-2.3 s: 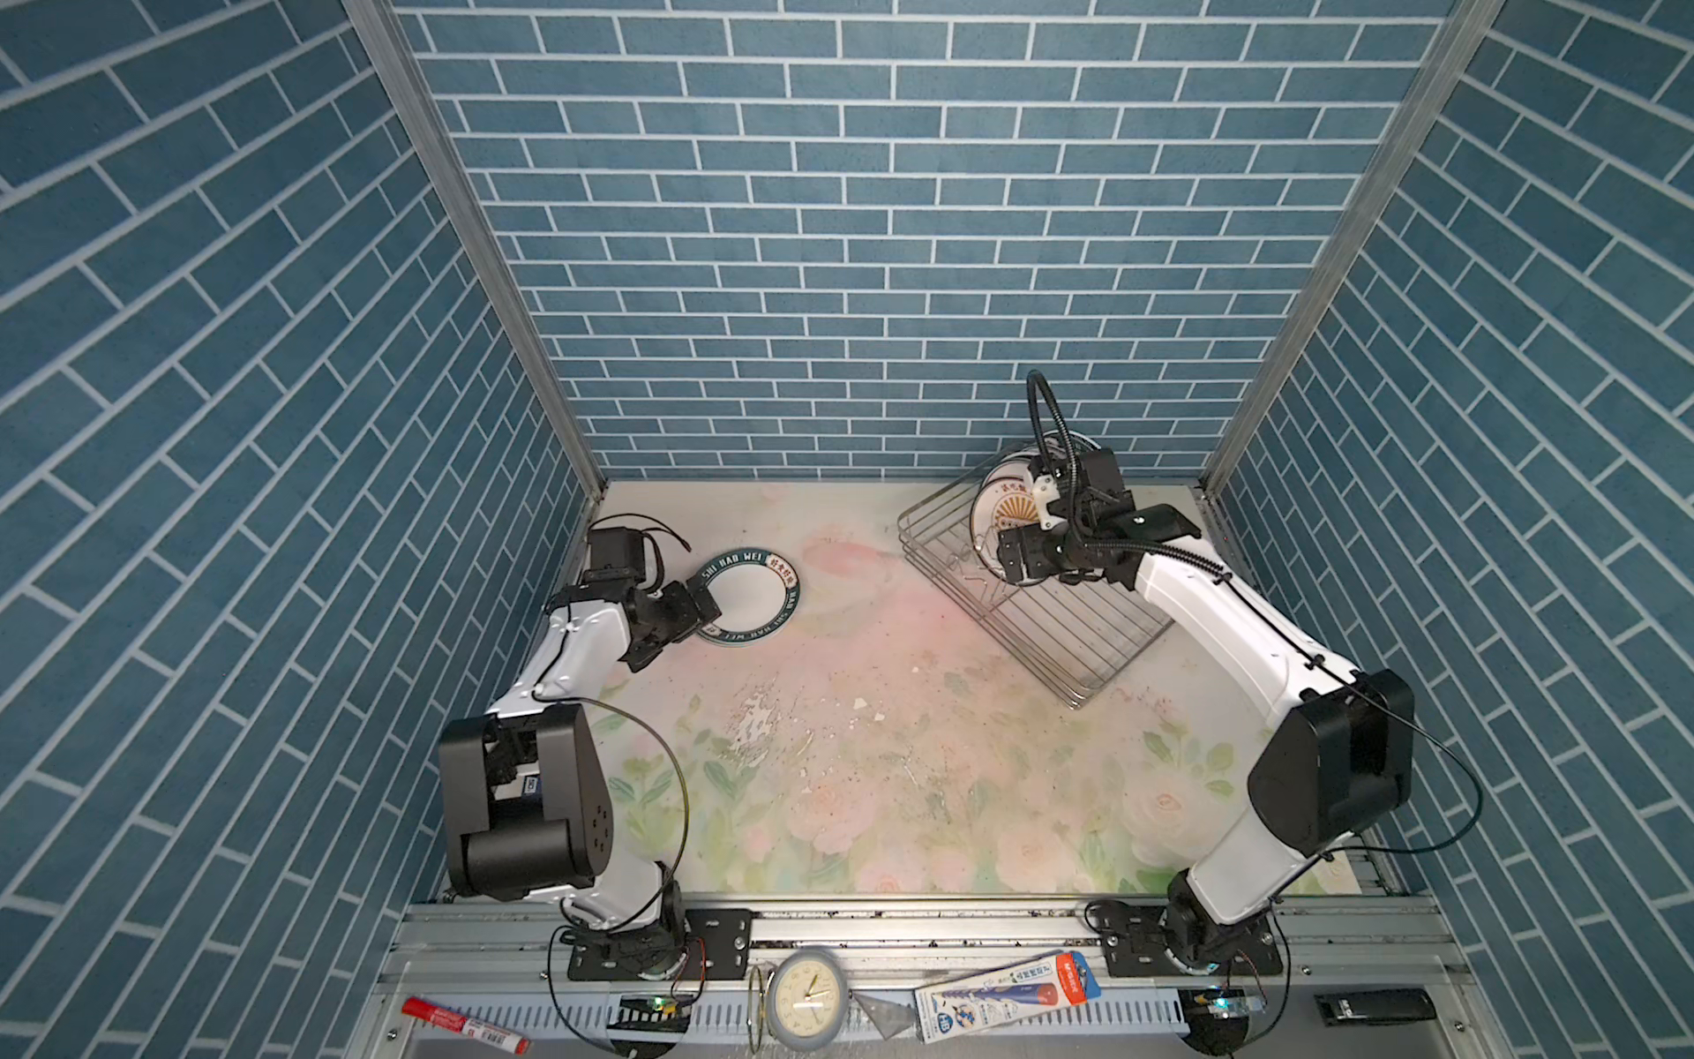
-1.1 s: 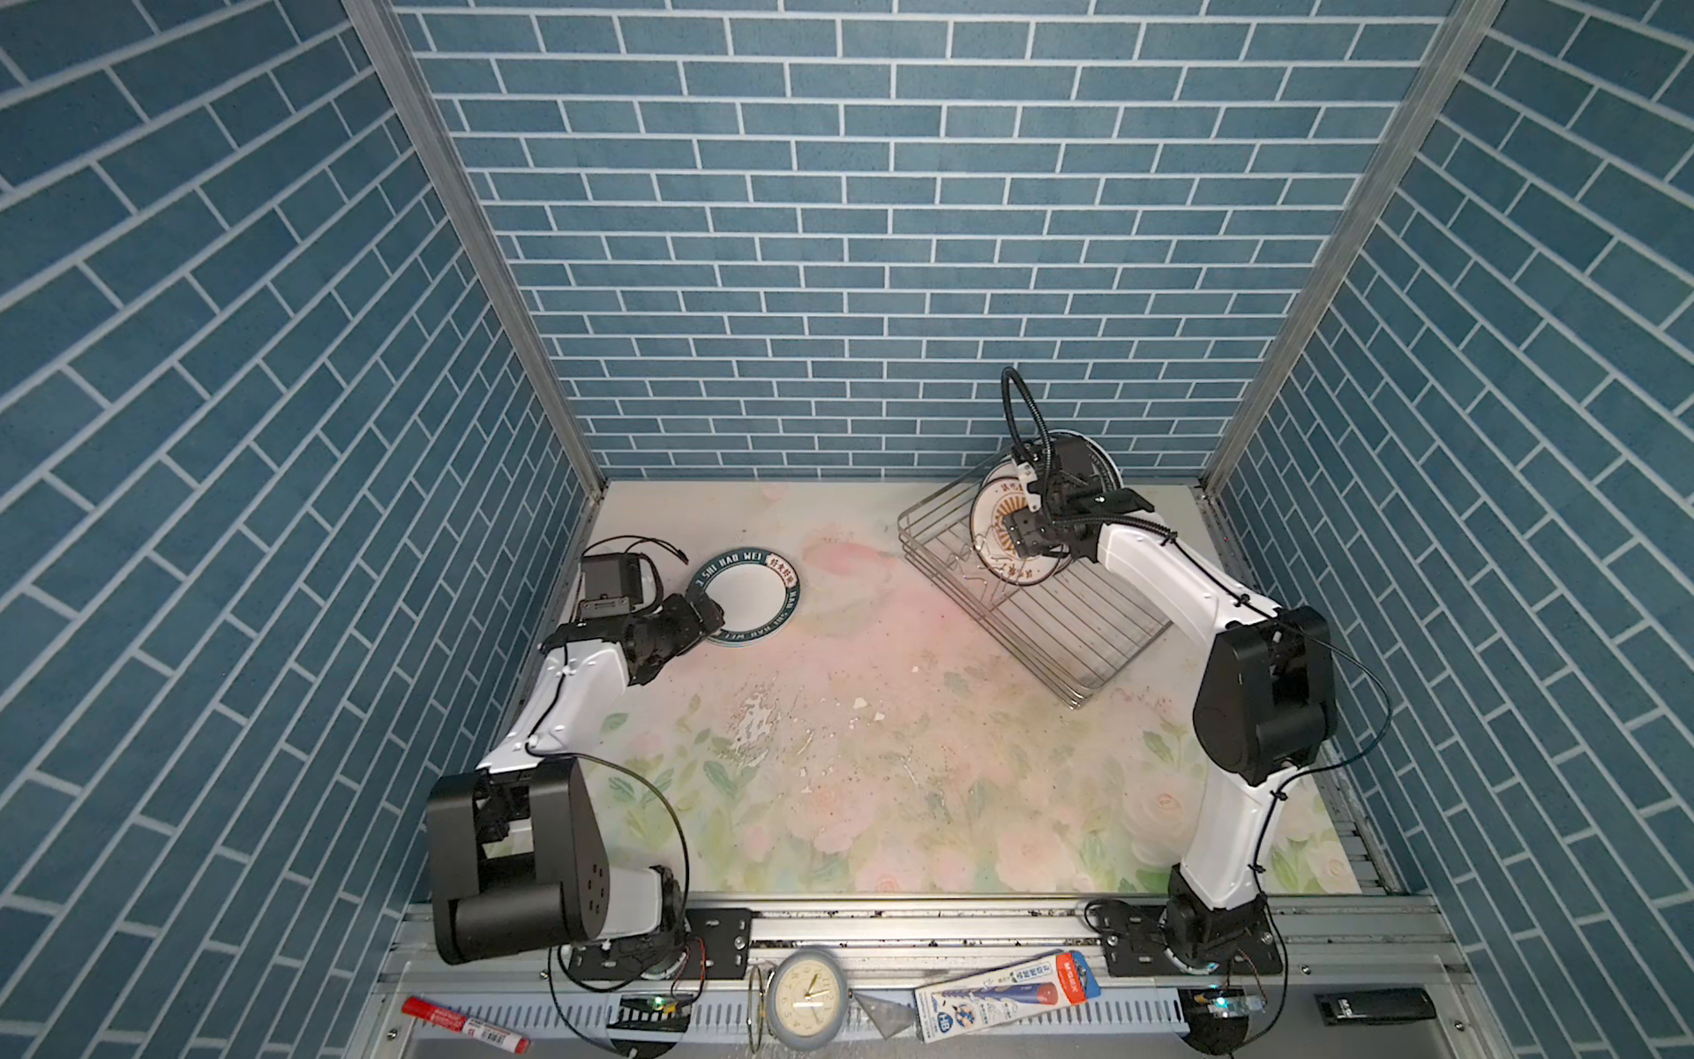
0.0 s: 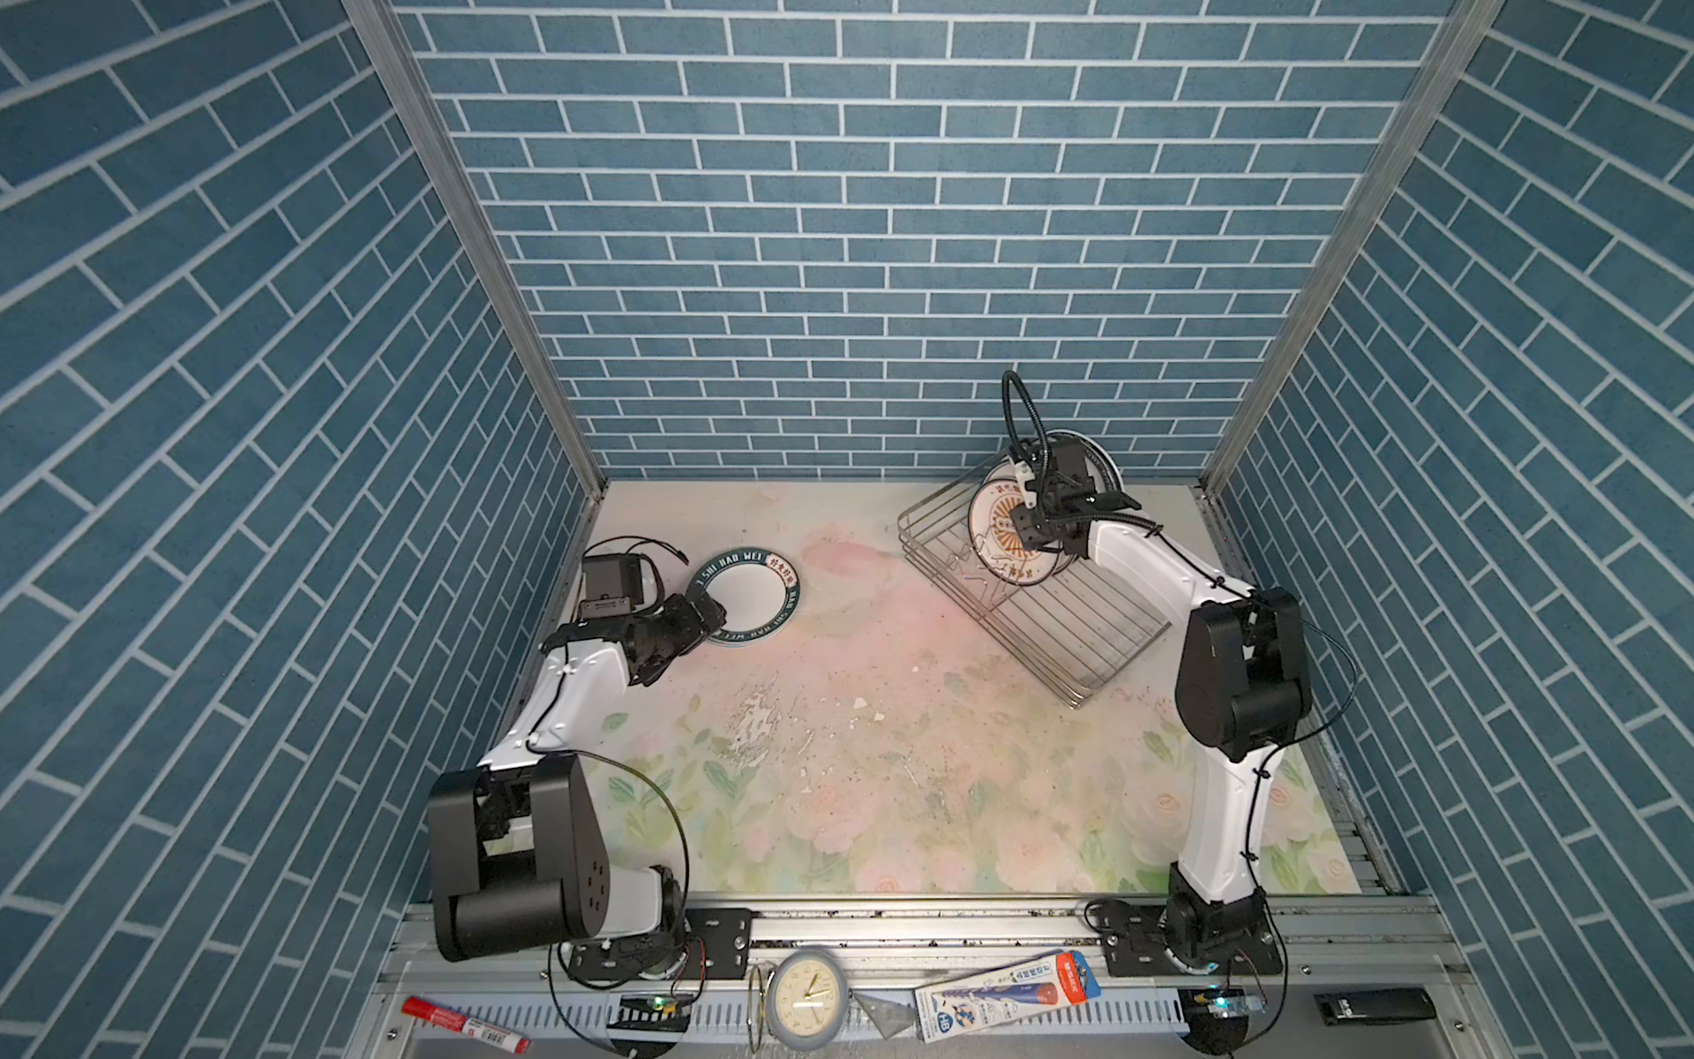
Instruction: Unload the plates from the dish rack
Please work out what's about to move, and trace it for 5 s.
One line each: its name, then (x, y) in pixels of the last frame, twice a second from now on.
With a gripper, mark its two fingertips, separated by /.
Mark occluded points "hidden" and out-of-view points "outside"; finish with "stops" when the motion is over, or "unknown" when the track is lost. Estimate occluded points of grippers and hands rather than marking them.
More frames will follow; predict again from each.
small plate with orange sunburst: (1016, 524) (1018, 523) (1020, 521) (1020, 519) (1009, 519) (998, 519) (918, 546) (876, 558) (857, 565) (856, 568) (845, 573)
left gripper: (725, 620)/(709, 596) (725, 621)/(709, 596) (727, 623)/(710, 597) (735, 623)/(716, 597) (758, 615)/(738, 591) (781, 606)/(760, 585) (826, 584)/(794, 573) (836, 575)/(803, 567) (835, 575)/(808, 572) (832, 577)/(817, 579) (817, 582)/(809, 588)
right gripper: (1016, 535)/(1022, 514) (1015, 535)/(1022, 519) (1016, 534)/(1023, 521) (1020, 531)/(1028, 520) (1022, 525)/(1031, 523) (1024, 519)/(1035, 527) (947, 549)/(958, 552) (903, 558)/(914, 563) (885, 566)/(895, 570) (879, 572)/(889, 573) (870, 576)/(887, 564)

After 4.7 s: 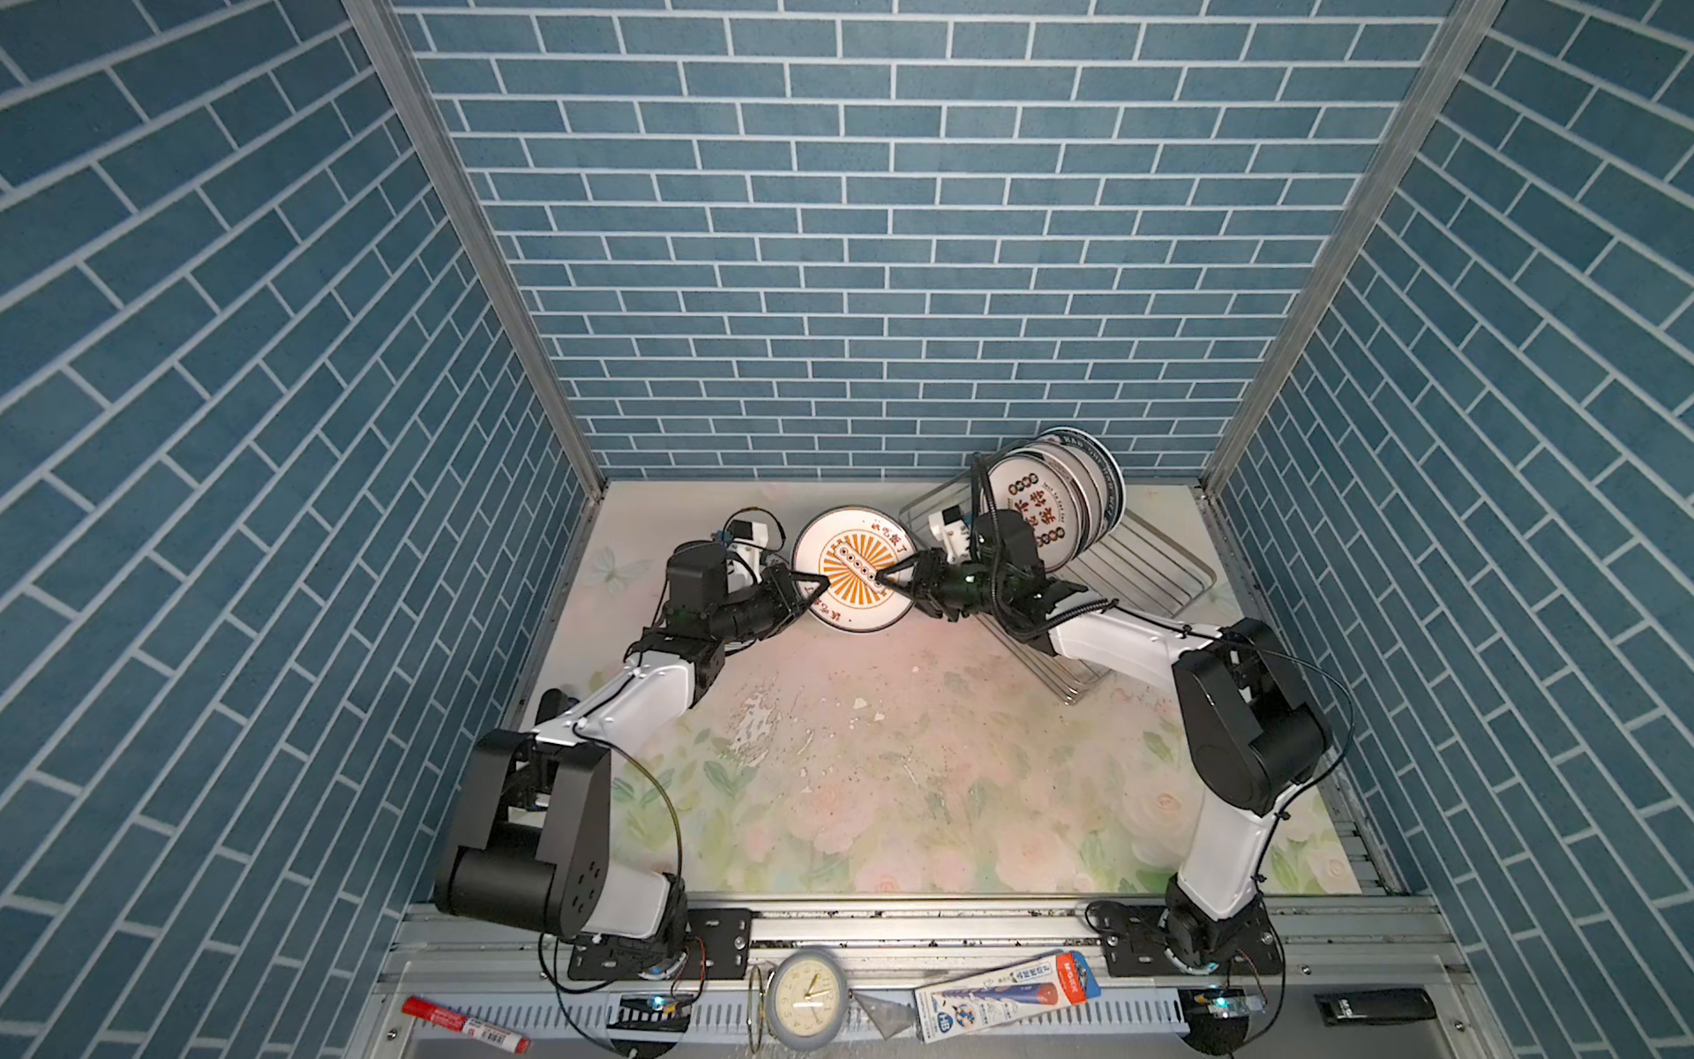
small plate with orange sunburst: (855, 569) (826, 571) (769, 576) (739, 583) (733, 589) (731, 594) (733, 595) (737, 595) stops
left gripper: (831, 577)/(821, 582) (800, 582)/(792, 588) (747, 590)/(739, 594) (718, 597)/(710, 600) (716, 597)/(708, 601) (716, 597)/(708, 601) (713, 600)/(705, 601) (714, 603)/(703, 594) (719, 605)/(701, 576) stops
right gripper: (876, 575)/(887, 575) (869, 569)/(888, 555) (897, 571)/(915, 549) (928, 584)/(940, 552) (940, 597)/(946, 562) (942, 606)/(948, 572) (940, 606)/(948, 572) (940, 606)/(948, 572) (941, 606)/(949, 572) (944, 606)/(952, 572) (986, 598)/(990, 561)

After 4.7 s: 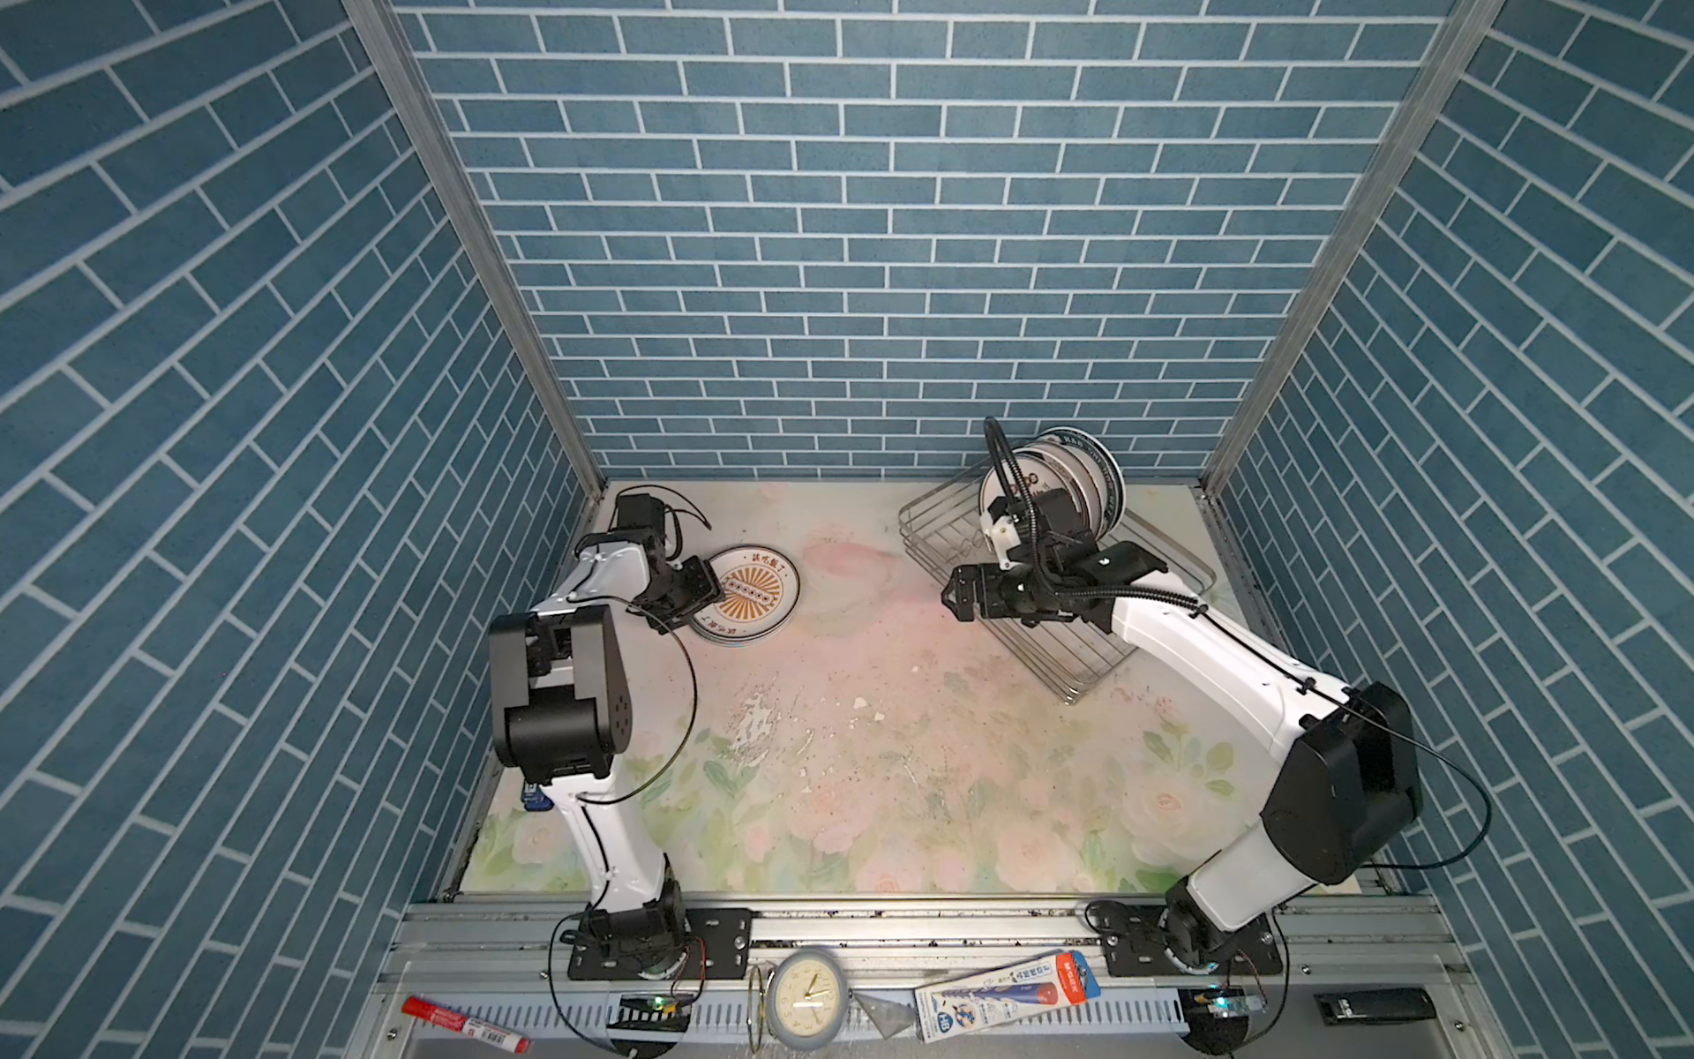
left gripper: (723, 596)/(704, 561) (724, 606)/(706, 573) (727, 615)/(709, 582) (738, 622)/(720, 588) (751, 626)/(735, 594) stops
right gripper: (945, 606)/(953, 572) (1013, 593)/(1014, 554) (1050, 584)/(1047, 542) (1044, 577)/(1039, 537) (1046, 565)/(1041, 528) (1053, 556)/(1048, 519) (1051, 547)/(1046, 510) (1048, 540)/(1043, 506) stops

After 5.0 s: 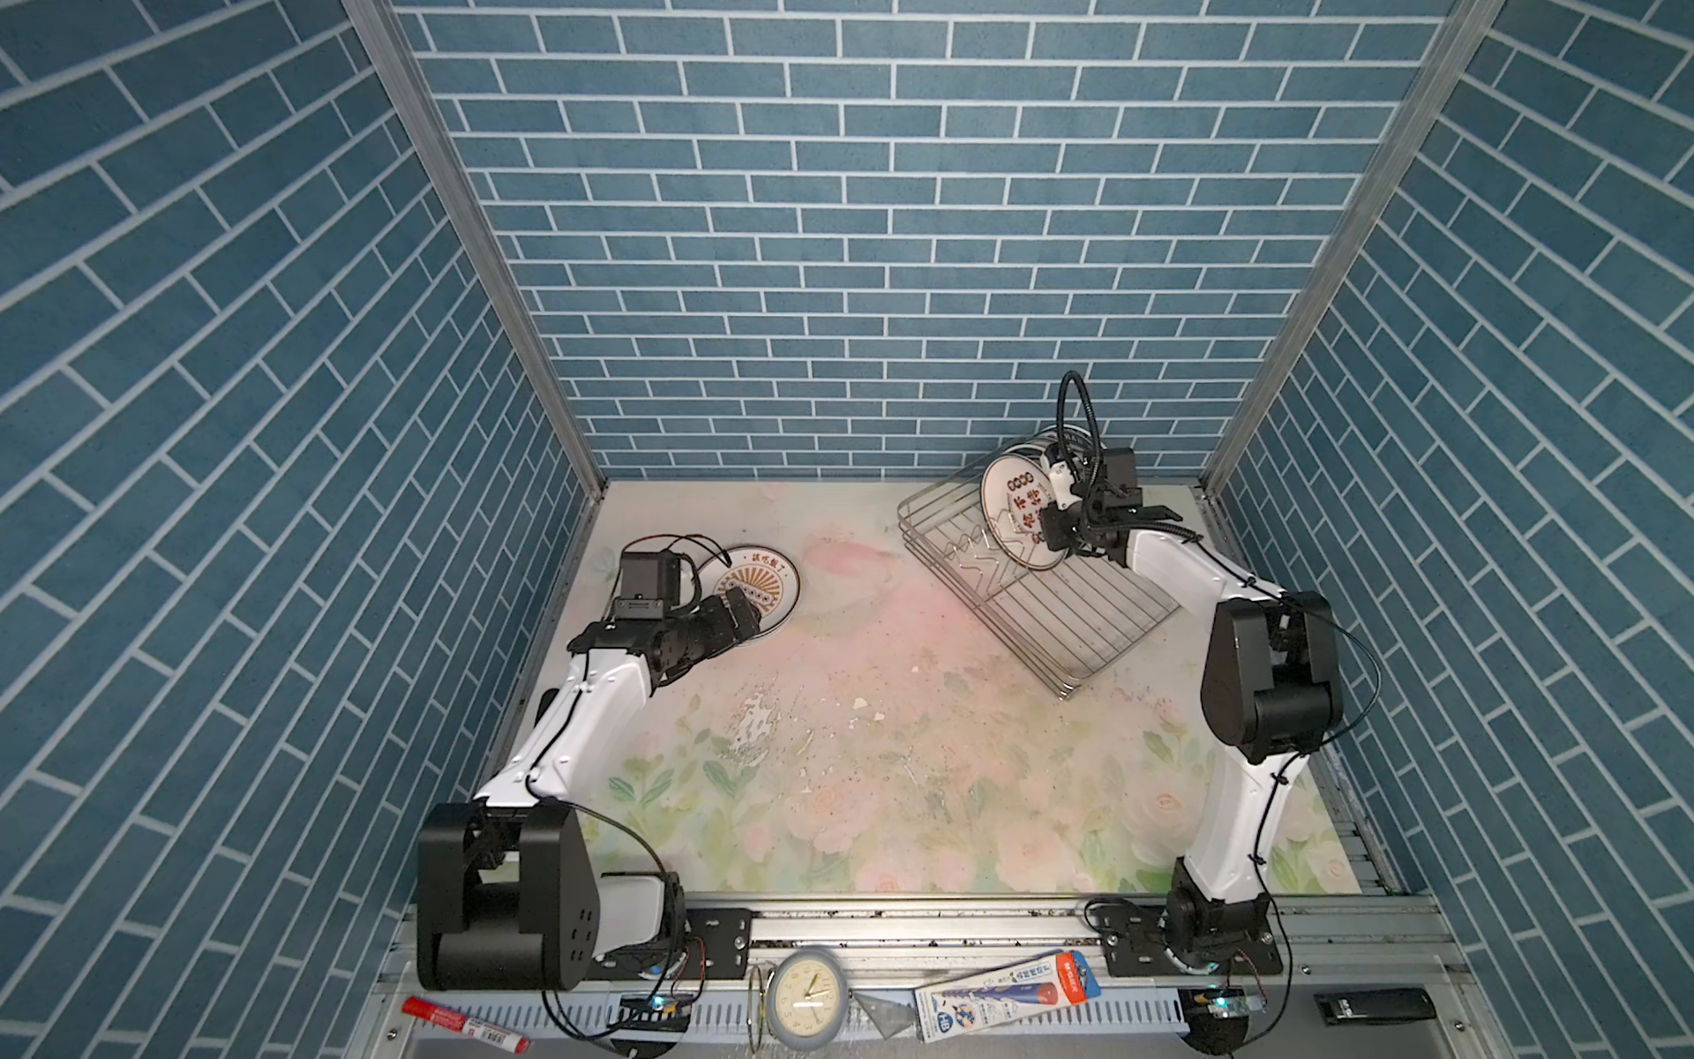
white plate with red characters: (1027, 508) (1036, 496) (1060, 458) (1052, 480) (966, 555) (890, 598) (848, 616) (839, 610) (839, 611) (839, 617) (827, 627)
left gripper: (760, 625)/(744, 596) (767, 630)/(751, 597) (770, 634)/(754, 600) (775, 637)/(757, 604) (794, 640)/(769, 619) (810, 635)/(780, 624) (817, 628)/(787, 621) (807, 633)/(791, 630) (803, 638)/(793, 638) (802, 641)/(792, 643) (790, 651)/(781, 653)
right gripper: (1043, 529)/(1048, 514) (1054, 517)/(1059, 501) (1081, 490)/(1088, 475) (1071, 509)/(1083, 505) (984, 575)/(997, 576) (909, 614)/(922, 616) (866, 630)/(879, 632) (855, 625)/(868, 627) (849, 625)/(865, 625) (842, 620)/(870, 615) (849, 620)/(878, 604)

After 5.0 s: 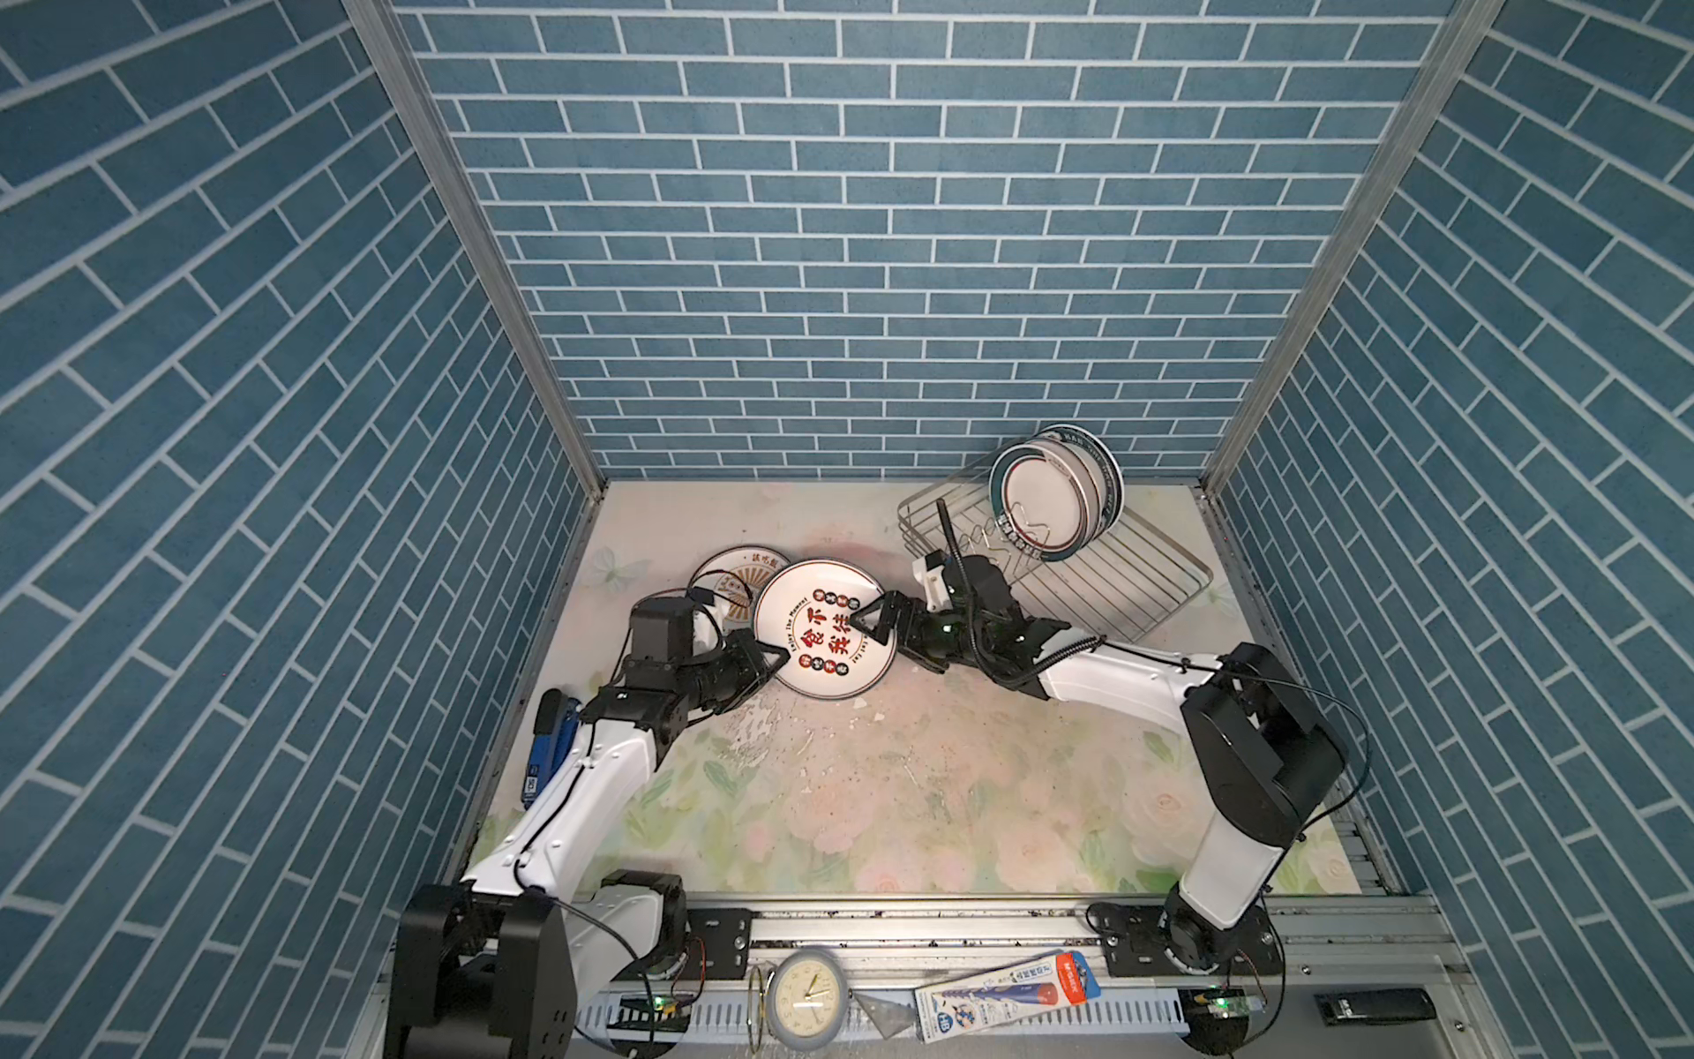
white plate with red characters: (826, 627) (821, 666) (815, 704) (820, 702) stops
left gripper: (789, 651)/(781, 654) (786, 690)/(777, 692) (783, 728)/(773, 731) (786, 728)/(775, 731) (783, 723)/(771, 716) (780, 717)/(764, 697) (776, 711)/(758, 679) (767, 685)/(750, 652) (761, 668)/(746, 637) stops
right gripper: (850, 620)/(879, 604) (908, 623)/(921, 592) (966, 627)/(963, 580) (986, 623)/(981, 578) (1001, 619)/(996, 573) (1014, 614)/(1010, 568) (1027, 610)/(1024, 562) (1040, 558)/(1036, 515) (1048, 527)/(1042, 489) stops

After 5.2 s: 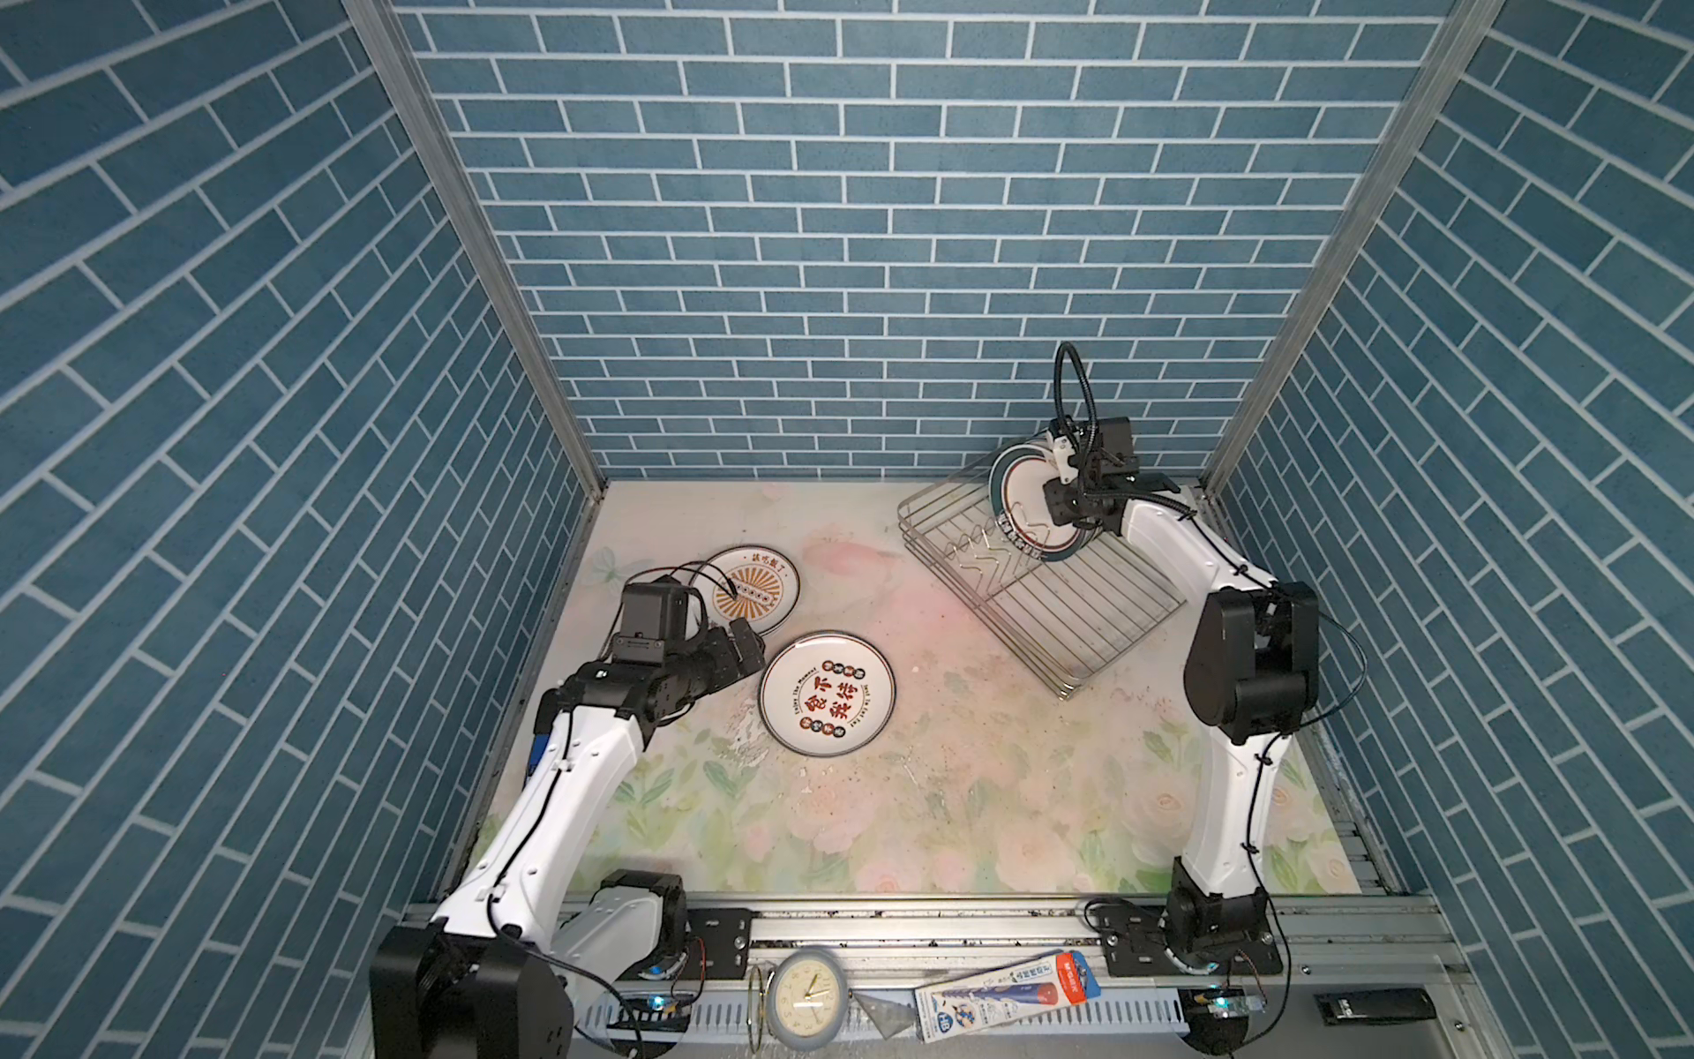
plate with green and red rim: (1040, 500) (1038, 500) (1041, 497) (1049, 482) (1057, 465) (1008, 525) (900, 582) (860, 612) stops
left gripper: (762, 657)/(746, 622) (760, 657)/(744, 622) (758, 657)/(742, 624) (758, 657)/(742, 625) (767, 658)/(750, 627) (787, 651)/(766, 627) (805, 635)/(773, 625) (815, 630)/(783, 620) (810, 633)/(791, 630) stops
right gripper: (1051, 516)/(1046, 487) (1046, 508)/(1048, 492) (1051, 507)/(1053, 491) (1065, 492)/(1068, 477) (1083, 483)/(1089, 473) (1029, 541)/(1042, 543) (921, 596)/(934, 598) (881, 622)/(895, 625) (865, 630)/(879, 633) stops

